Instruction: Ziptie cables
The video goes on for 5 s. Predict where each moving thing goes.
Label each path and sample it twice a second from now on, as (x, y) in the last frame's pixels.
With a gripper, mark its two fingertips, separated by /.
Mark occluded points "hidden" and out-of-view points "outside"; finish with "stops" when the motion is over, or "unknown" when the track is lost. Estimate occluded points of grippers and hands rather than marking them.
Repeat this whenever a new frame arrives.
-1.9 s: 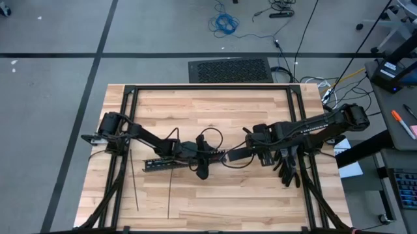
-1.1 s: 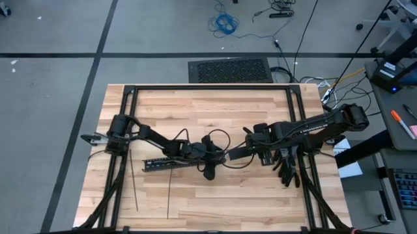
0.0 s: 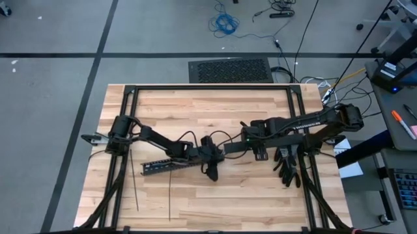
black slotted cable duct: (183, 162) (183, 161) (180, 157) (181, 155) stops
dark gray duct cover: (263, 143) (263, 144) (261, 140) (260, 138) (260, 136) (260, 133) stops
black zip tie: (170, 192) (171, 190) (169, 186) (170, 183) (172, 180) stops
robot's left gripper: (220, 151)/(222, 160) (220, 148)/(222, 157) (216, 144)/(218, 153) (217, 140)/(219, 148) stops
robot's right gripper: (254, 149)/(253, 140) (256, 150)/(255, 141) (252, 147)/(251, 138) (252, 142)/(251, 133) (250, 139)/(249, 130) (251, 139)/(250, 131) (256, 139)/(255, 130) (254, 138)/(252, 129) (245, 125)/(245, 115) (248, 139)/(247, 128) (247, 139)/(247, 127)

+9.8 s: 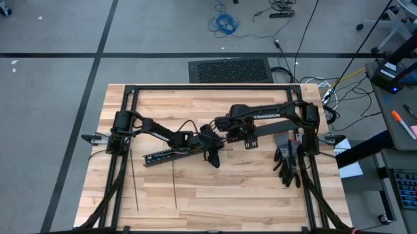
dark gray duct cover: (264, 131) (260, 131) (258, 132) (259, 131) (260, 130) (255, 128) (253, 131) stops
robot's right gripper: (254, 138)/(252, 129) (251, 139)/(249, 130) (248, 139)/(246, 130) (249, 139)/(247, 130) (251, 137)/(249, 128) (245, 136)/(243, 126) (245, 139)/(242, 130) stops

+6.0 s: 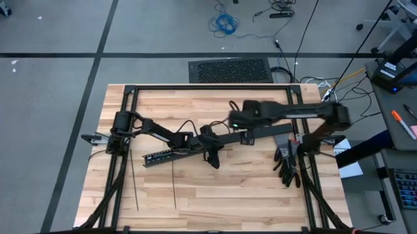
dark gray duct cover: (255, 134) (255, 134) (255, 134) (255, 134) (255, 135) (257, 136) (258, 140) stops
robot's right gripper: (243, 131)/(245, 118) (231, 140)/(233, 128) (224, 137)/(225, 136) (222, 137)/(222, 137) (220, 142)/(220, 142) (220, 142)/(220, 142) (218, 142)/(218, 142) (220, 143)/(220, 143) stops

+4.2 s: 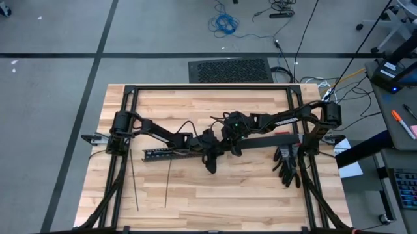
dark gray duct cover: (260, 142) (259, 140) (259, 140) (259, 140) (258, 139) (255, 130) (255, 129) (257, 131) (258, 133) (259, 135) (259, 138)
black zip tie: (168, 179) (170, 181) (170, 181) (170, 180) (168, 178) (172, 181) (173, 182) (173, 182) (174, 182) (177, 182) (179, 183)
robot's left gripper: (221, 147)/(222, 156) (221, 142)/(223, 153) (221, 141)/(223, 153) (208, 144)/(211, 156) (208, 143)/(211, 154) (211, 144)/(213, 153) (211, 144)/(213, 153) (211, 144)/(214, 153) (211, 144)/(213, 153) (214, 145)/(216, 154) (215, 146)/(217, 154)

